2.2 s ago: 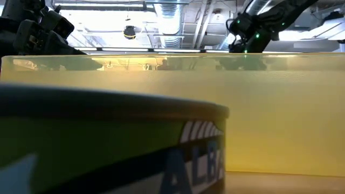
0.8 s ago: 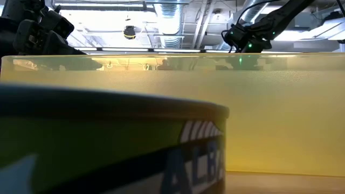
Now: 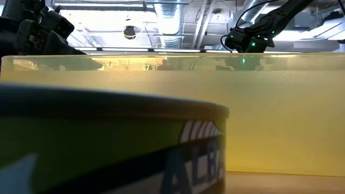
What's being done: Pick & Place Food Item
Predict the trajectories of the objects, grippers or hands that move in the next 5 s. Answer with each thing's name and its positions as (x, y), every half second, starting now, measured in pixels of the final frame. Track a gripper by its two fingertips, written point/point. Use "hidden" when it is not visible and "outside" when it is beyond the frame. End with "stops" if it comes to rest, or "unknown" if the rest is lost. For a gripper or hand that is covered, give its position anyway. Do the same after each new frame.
robot's right gripper: (224, 94)/(239, 95) (219, 81)/(234, 82) (213, 57)/(226, 62) (205, 59)/(216, 64) (203, 66)/(211, 69) (201, 62)/(208, 67) (201, 64)/(209, 67) (201, 65)/(209, 68) (202, 68)/(209, 71) (204, 69)/(208, 70) (206, 69)/(206, 69)

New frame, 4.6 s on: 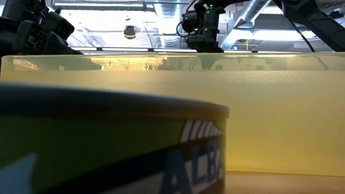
robot's right gripper: (205, 69)/(208, 70) (206, 69)/(206, 69) (203, 65)/(203, 65) (203, 52)/(203, 52) (207, 61)/(212, 63) (201, 70)/(209, 74) (203, 75)/(209, 78) (202, 75)/(208, 78) (204, 75)/(208, 77) (206, 75)/(208, 76) (198, 61)/(201, 62)

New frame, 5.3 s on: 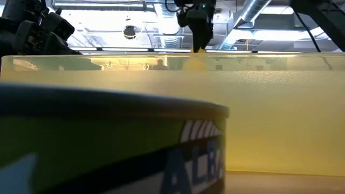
yellow water bottle: (193, 82) (187, 71) (182, 60) (173, 33) (192, 31) (199, 51) (192, 70) (190, 76) stops
robot's right gripper: (196, 52)/(199, 54) (192, 39)/(193, 43) (191, 23)/(191, 30) outside outside outside (200, 17)/(195, 31) (190, 16)/(185, 32) (201, 7)/(194, 33) outside outside

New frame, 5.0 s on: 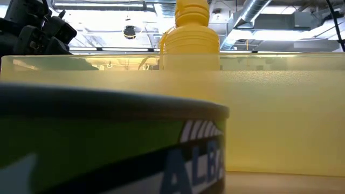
robot's left gripper: (103, 69)/(93, 62) (103, 69)/(93, 62) (104, 64)/(95, 57) (113, 52)/(107, 43) (137, 55)/(135, 51) (144, 49)/(142, 48) (150, 58)/(147, 58) (154, 66)/(150, 63) (156, 52)/(156, 51) (159, 49)/(161, 42) (162, 62)/(163, 56)
robot's right gripper: outside outside outside (195, 8)/(194, 23) (207, 26)/(204, 38) (210, 44)/(207, 54) (212, 49)/(207, 60) stops

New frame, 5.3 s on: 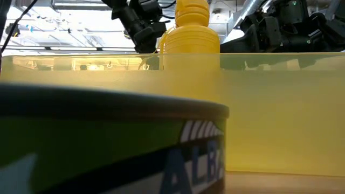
purple water bottle: hidden hidden hidden hidden hidden hidden (143, 33) (132, 44) (127, 42) (128, 59) (128, 78)
robot's left gripper: (160, 68)/(160, 63) (161, 68)/(161, 64) (161, 75)/(161, 72) (160, 70)/(161, 68) (149, 41)/(150, 37) (148, 22)/(146, 13) (146, 6)/outside (141, 14)/outside (137, 9)/outside (140, 24)/(129, 8) (141, 37)/(128, 25)

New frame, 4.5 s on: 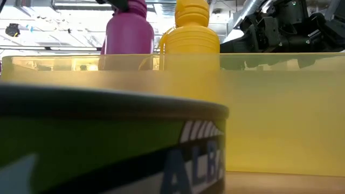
purple water bottle: (128, 59) (128, 78) (125, 78) stops
robot's left gripper: (140, 24)/(129, 8) (141, 37)/(128, 25) (138, 37)/(121, 22) (141, 36)/(119, 17) (129, 8)/outside outside outside outside outside outside outside
robot's right gripper: (213, 50)/(207, 62) (213, 51)/(207, 62) (213, 50)/(207, 62) (213, 50)/(207, 62) (213, 50)/(207, 62) (212, 51)/(207, 63) (211, 63)/(209, 75) (212, 69)/(210, 80) (212, 71)/(211, 82) stops

